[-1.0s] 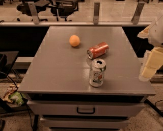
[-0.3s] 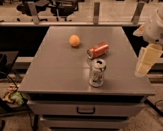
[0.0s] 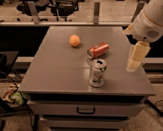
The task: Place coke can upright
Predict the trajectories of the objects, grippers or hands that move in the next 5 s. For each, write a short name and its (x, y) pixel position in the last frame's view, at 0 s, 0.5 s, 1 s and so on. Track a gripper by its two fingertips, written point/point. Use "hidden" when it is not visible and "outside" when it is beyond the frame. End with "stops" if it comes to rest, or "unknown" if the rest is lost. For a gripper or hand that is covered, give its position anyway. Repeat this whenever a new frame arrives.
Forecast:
red coke can: (98, 50) (98, 50) (98, 50) (98, 50) (98, 50) (98, 50) (98, 49) (100, 45) (101, 39) (102, 39) (103, 40)
robot gripper: (124, 32)/(130, 70) (111, 33)/(121, 66) (101, 35)/(115, 63) (93, 37)/(111, 62) (86, 39)/(107, 62) (86, 47)/(100, 60) (88, 48)/(96, 57) (90, 43)/(96, 52) (92, 36)/(95, 44) (93, 34)/(95, 42) (95, 34)/(96, 41)

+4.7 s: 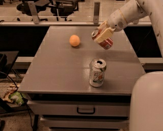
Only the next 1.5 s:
red coke can: (102, 39) (103, 41) (102, 42) (101, 43)
robot gripper: (93, 34)/(95, 41) (96, 34)/(96, 41) (96, 35)/(96, 41) (96, 35)/(96, 42)

